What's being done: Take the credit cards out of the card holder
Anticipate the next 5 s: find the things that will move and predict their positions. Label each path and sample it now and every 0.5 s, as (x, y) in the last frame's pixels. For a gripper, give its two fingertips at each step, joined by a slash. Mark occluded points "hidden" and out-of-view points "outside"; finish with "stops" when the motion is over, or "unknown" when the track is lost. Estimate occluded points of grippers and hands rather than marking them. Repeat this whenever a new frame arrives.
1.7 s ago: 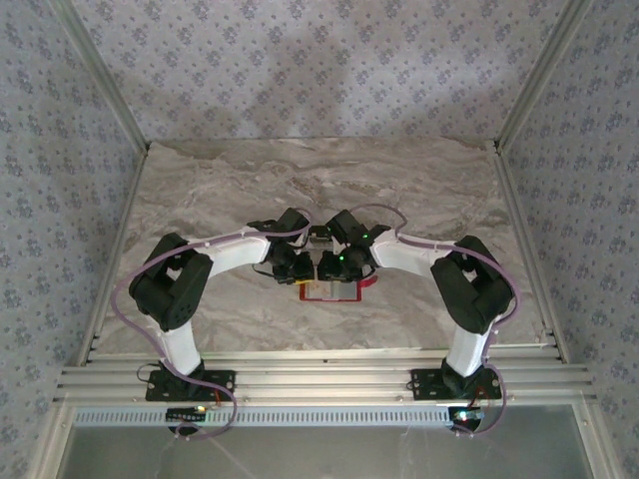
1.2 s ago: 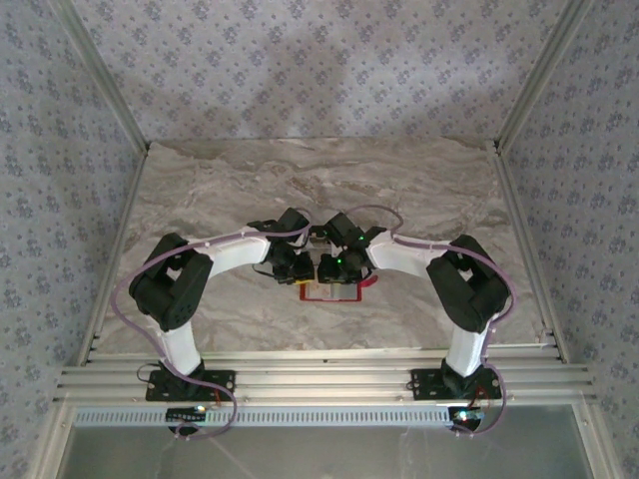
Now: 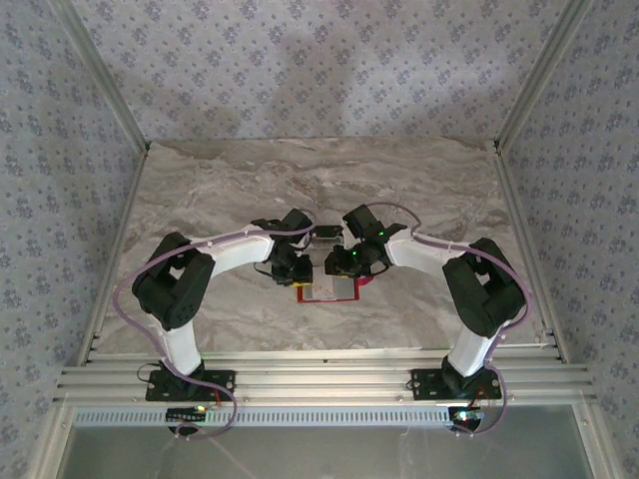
pale pink credit card: (323, 283) (323, 283) (323, 283) (323, 283) (323, 283) (322, 283) (319, 284) (322, 283) (330, 274) (339, 262) (341, 231)
robot's left gripper: (301, 284)/(307, 283) (302, 283)/(307, 282) (302, 283)/(307, 282) (302, 283)/(307, 282) (301, 283)/(306, 283) (301, 283)/(305, 283) (301, 284)/(304, 283) (301, 284)/(304, 283) (300, 284)/(304, 283) (297, 282)/(303, 281) (280, 273)/(287, 271)
robot's right gripper: (327, 272)/(334, 274) (329, 275)/(335, 276) (329, 279)/(334, 280) (330, 279)/(332, 279) (333, 279)/(333, 279) (326, 278)/(329, 279) (323, 282)/(325, 283) (327, 278)/(328, 279) (343, 279)/(343, 279) (347, 260)/(347, 260) (349, 230)/(349, 229)

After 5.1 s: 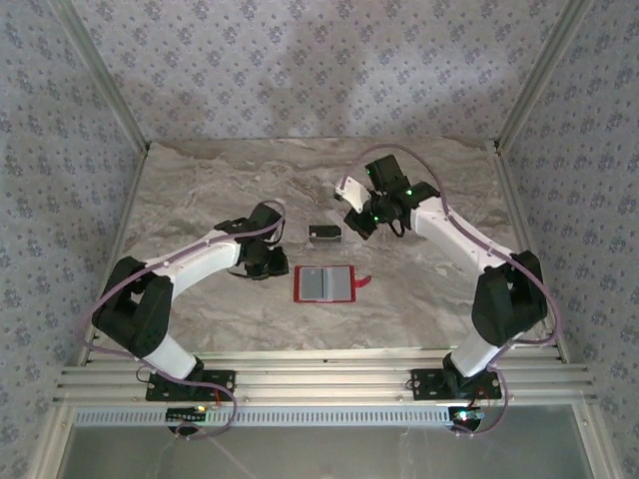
pale pink credit card: (340, 224) (332, 211) (331, 215) (329, 219) (327, 222) (327, 222) (327, 222) hidden (327, 222) stops
robot's left gripper: (276, 274)/(283, 272) (269, 274)/(277, 272) (268, 273)/(275, 271) (268, 274)/(275, 272) (267, 274)/(274, 272) (270, 274)/(277, 272) (273, 269)/(279, 267) (269, 264)/(276, 261) (262, 263)/(269, 261) (262, 265)/(269, 262) (267, 268)/(273, 265)
robot's right gripper: (347, 221)/(348, 221) (338, 209)/(338, 208) (331, 211)/(332, 211) (329, 225)/(329, 224) (327, 221)/(327, 214) (324, 202)/(326, 195) (328, 213)/(334, 209) (313, 253)/(319, 252) (298, 276)/(307, 276) (298, 281)/(308, 280) (309, 281)/(320, 279)

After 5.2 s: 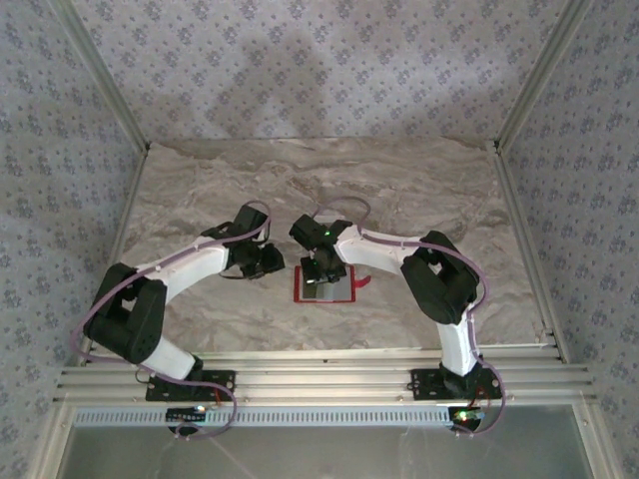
robot's left gripper: (274, 269)/(280, 267) (278, 268)/(284, 266) (278, 268)/(285, 266) (289, 270)/(295, 268) (302, 274)/(308, 272) (306, 280)/(311, 278) (305, 281)/(310, 280) stops
robot's right gripper: (313, 281)/(324, 279) (324, 282)/(337, 279) (342, 279)/(357, 277) (354, 292)/(368, 291) (352, 290)/(365, 290) (338, 277)/(350, 278) (322, 277)/(330, 278) (324, 280)/(331, 281) stops

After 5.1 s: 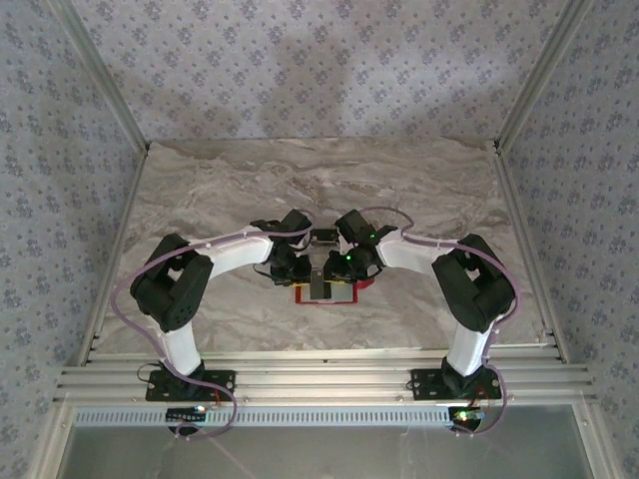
black credit card: (321, 284) (318, 284) (316, 284) (314, 284) (314, 284) (319, 281) (328, 278) (336, 275) (337, 258) (338, 239) (329, 229)
robot's left gripper: (301, 284)/(305, 283) (300, 284)/(304, 283) (300, 284)/(303, 283) (299, 284)/(302, 284) (298, 284)/(302, 284) (299, 284)/(302, 284) (299, 284)/(302, 284) (296, 284)/(300, 283) (287, 272)/(292, 271) (272, 276)/(277, 274) (271, 278)/(276, 277)
robot's right gripper: (327, 279)/(333, 280) (324, 280)/(330, 281) (321, 282)/(326, 283) (321, 281)/(324, 283) (324, 278)/(324, 278) (318, 276)/(320, 277) (323, 278)/(324, 279) (340, 270)/(341, 270) (338, 254)/(338, 254) (335, 239)/(336, 239) (326, 224)/(326, 224)

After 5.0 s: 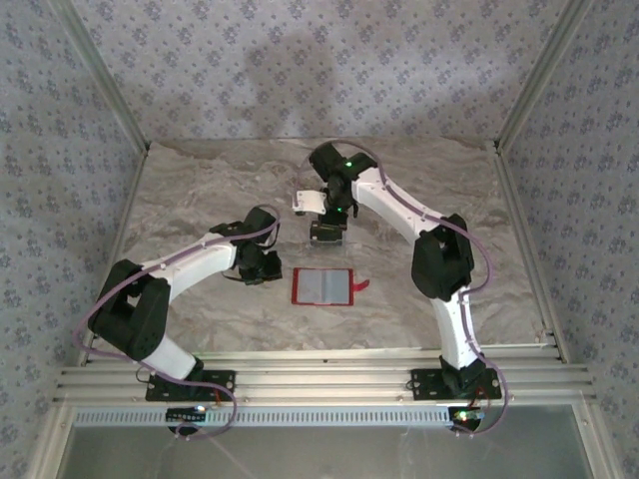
robot's left gripper: (271, 278)/(276, 277) (270, 279)/(275, 278) (269, 279)/(275, 278) (270, 279)/(275, 278) (277, 284)/(282, 282) (289, 291)/(294, 290) (286, 285)/(291, 284) (273, 282)/(278, 280) stops
robot's right gripper: (326, 224)/(326, 224) (324, 230)/(324, 230) (324, 237)/(324, 233) (327, 225)/(327, 218) (324, 224)/(328, 218) (330, 240)/(337, 238) (322, 262)/(329, 261) (305, 283)/(312, 282) (301, 288)/(310, 288) (310, 289)/(319, 289) (320, 286)/(331, 284)

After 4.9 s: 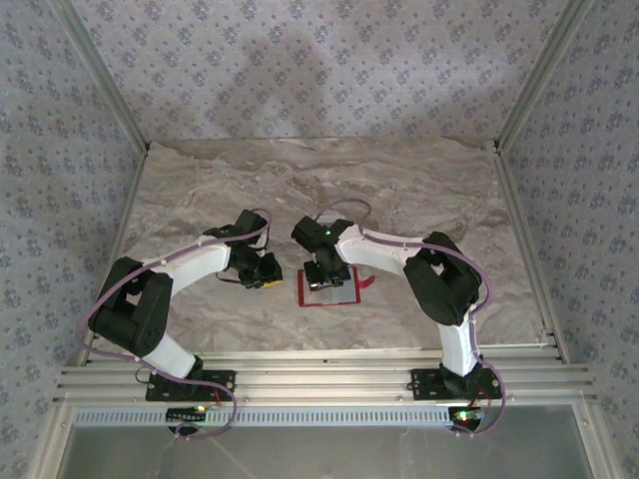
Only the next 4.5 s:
robot's left gripper: (274, 282)/(279, 280) (274, 282)/(279, 280) (299, 284)/(300, 284) (301, 286)/(302, 286) (301, 286)/(301, 286) (300, 286)/(301, 286) (299, 286)/(300, 286) (297, 287)/(297, 286) stops
robot's right gripper: (318, 287)/(328, 286) (325, 286)/(337, 283) (314, 286)/(326, 284) (313, 283)/(324, 284) (306, 284)/(315, 285) (318, 286)/(319, 286) (330, 284)/(330, 284) (340, 286)/(345, 287) (345, 276)/(353, 277) (319, 280)/(326, 282)

